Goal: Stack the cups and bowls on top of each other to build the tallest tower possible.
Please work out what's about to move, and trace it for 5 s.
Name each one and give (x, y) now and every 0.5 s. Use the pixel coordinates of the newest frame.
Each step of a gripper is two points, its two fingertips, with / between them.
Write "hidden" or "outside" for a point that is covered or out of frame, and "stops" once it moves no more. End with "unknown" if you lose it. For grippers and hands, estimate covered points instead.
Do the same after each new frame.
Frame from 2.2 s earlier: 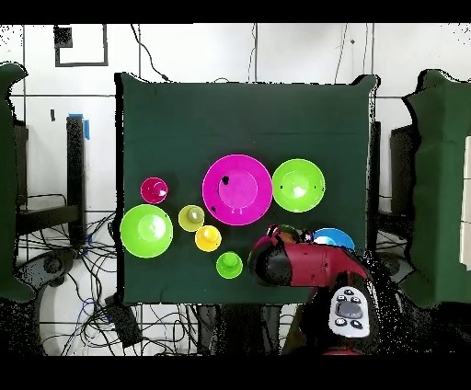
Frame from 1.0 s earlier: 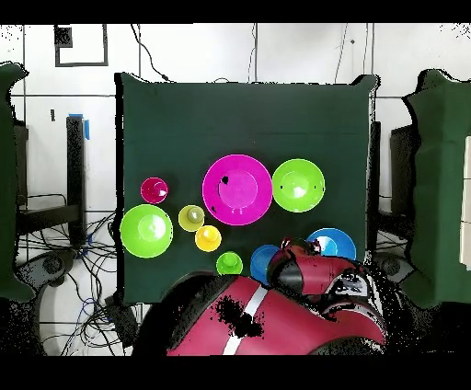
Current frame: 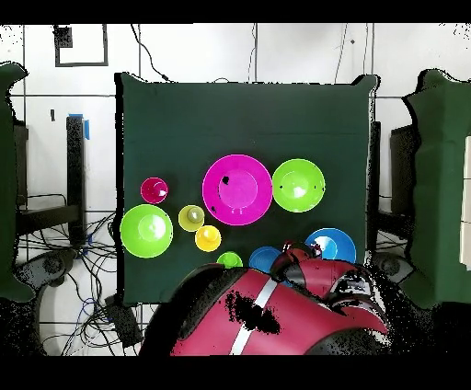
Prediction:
large blue bowl: (330, 253) (332, 252) (332, 251) (330, 255) (319, 258) (295, 261) (276, 269) (272, 274) (277, 275) stops
gripper: (301, 242)/(314, 244) (304, 242)/(309, 243) (309, 242)/(309, 242) (304, 245)/(304, 245) (296, 245)/(296, 245) (268, 246)/(268, 246) (246, 254)/(246, 254) (250, 255)/(250, 255) (257, 257)/(257, 257) (259, 260)/(259, 260) (259, 262)/(259, 262)

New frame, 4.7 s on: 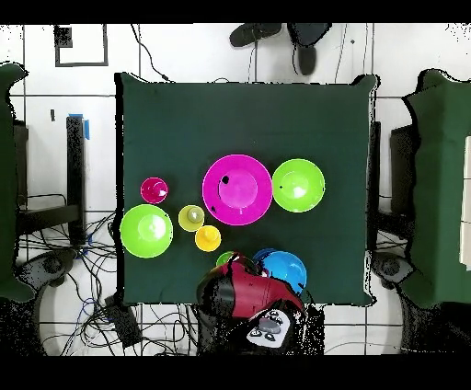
large blue bowl: (281, 277) (280, 277) (280, 276) (280, 277) (283, 275) (285, 274) (288, 271) (293, 267) (292, 260) (289, 256) (286, 258)
gripper: (259, 261)/(259, 261) (258, 262)/(258, 262) (258, 261)/(258, 261) (259, 261)/(259, 261) (262, 257)/(262, 257) (266, 252)/(266, 252) (269, 250)/(269, 250) (276, 245)/(276, 245) (272, 241)/(272, 241) (268, 238)/(268, 238) (266, 238)/(266, 238)

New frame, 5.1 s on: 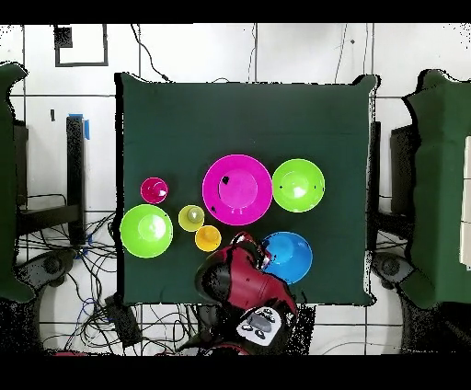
large blue bowl: (286, 258) (282, 270) (281, 276) (281, 275) (280, 274) (280, 273) (280, 273) (278, 272) (273, 272) stops
gripper: (265, 239)/(265, 239) (263, 250)/(263, 250) (262, 256)/(262, 256) (261, 257)/(261, 257) (260, 257)/(260, 257) (256, 256)/(259, 259) (248, 253)/(259, 262) (244, 260)/(255, 269) (239, 279)/(251, 289) (243, 271)/(256, 282) (255, 238)/(268, 248)

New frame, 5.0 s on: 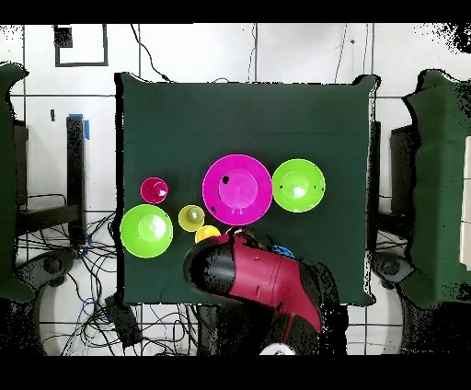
gripper: (255, 238)/(268, 248) (268, 189)/(282, 196) (257, 189)/(271, 194) (256, 185)/(270, 190) (252, 184)/(267, 189) (234, 183)/(249, 188) (239, 183)/(253, 188) (259, 184)/(273, 190) (253, 189)/(267, 195) (246, 195)/(260, 199) (256, 195)/(269, 200)

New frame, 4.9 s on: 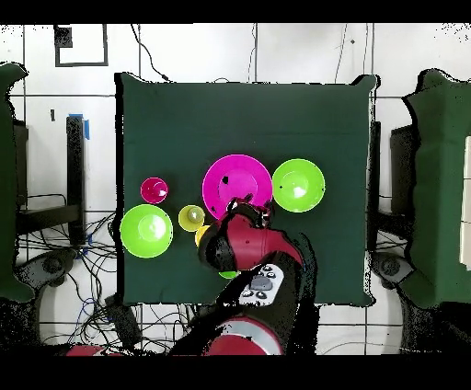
gripper: (253, 195)/(266, 200) (264, 196)/(276, 202) (261, 196)/(274, 201) (254, 191)/(268, 194) (264, 189)/(277, 193) (267, 191)/(281, 195) (255, 187)/(269, 190) (255, 181)/(269, 184) (270, 191)/(283, 196) (261, 213)/(274, 218) (251, 229)/(264, 234)

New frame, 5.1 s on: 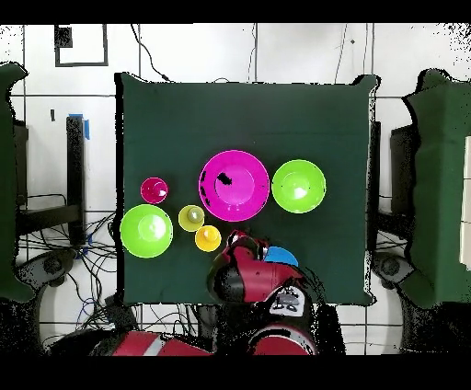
gripper: (250, 229)/(263, 234) (247, 227)/(259, 233) (242, 230)/(253, 235) (238, 229)/(250, 234) (237, 228)/(249, 233) (232, 233)/(245, 239) (235, 236)/(249, 244) (242, 217)/(256, 224) (243, 202)/(255, 208) (240, 204)/(252, 210) (249, 207)/(262, 213)

